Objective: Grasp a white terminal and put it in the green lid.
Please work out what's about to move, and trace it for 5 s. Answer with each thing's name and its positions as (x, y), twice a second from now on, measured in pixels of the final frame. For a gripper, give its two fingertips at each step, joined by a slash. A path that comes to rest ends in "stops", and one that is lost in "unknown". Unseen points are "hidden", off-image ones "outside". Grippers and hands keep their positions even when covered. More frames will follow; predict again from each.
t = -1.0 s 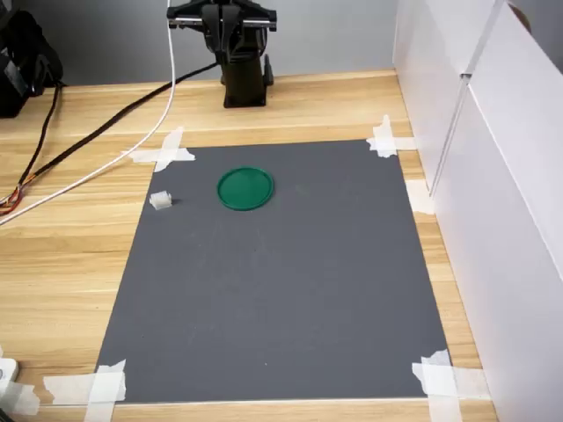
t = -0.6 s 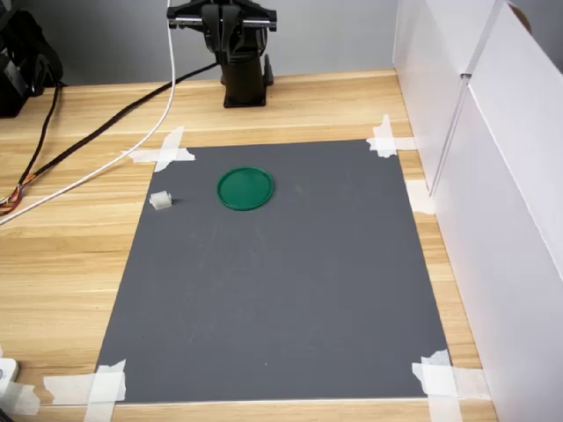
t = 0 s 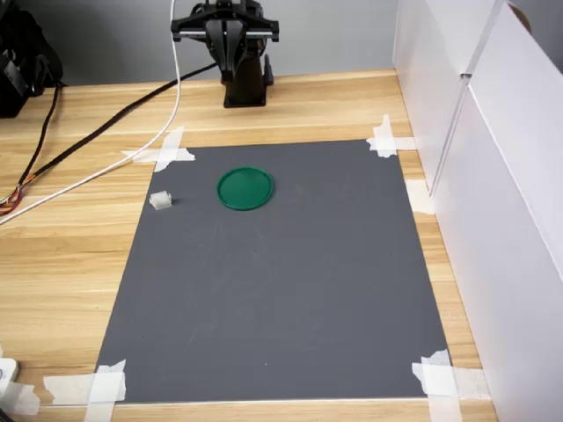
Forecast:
gripper: (231, 79)/(231, 79) (234, 94)/(234, 94) (238, 107)/(238, 107) (224, 114)/(224, 114) (216, 134)/(216, 134) (171, 146)/(151, 155) (153, 156)/(106, 175) (168, 161)/(125, 186) (171, 177)/(130, 202) (176, 185)/(138, 212) (176, 189)/(145, 212)

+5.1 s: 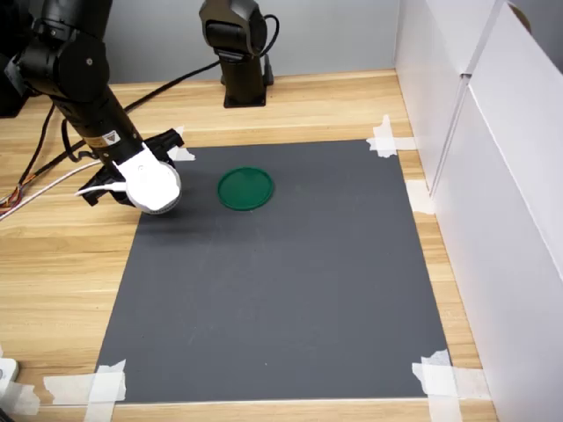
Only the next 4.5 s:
white terminal: hidden hidden (176, 164) (241, 151) (244, 167) (242, 179) (242, 186) (242, 192) (242, 197) (242, 198)
gripper: (174, 190)/(147, 211) (168, 190)/(148, 204) (189, 154)/(169, 169) (250, 140)/(234, 157) (250, 158)/(236, 175) (249, 163)/(233, 184) (254, 155)/(229, 183) (261, 114)/(256, 117) (247, 92)/(247, 92) (225, 50)/(225, 50)

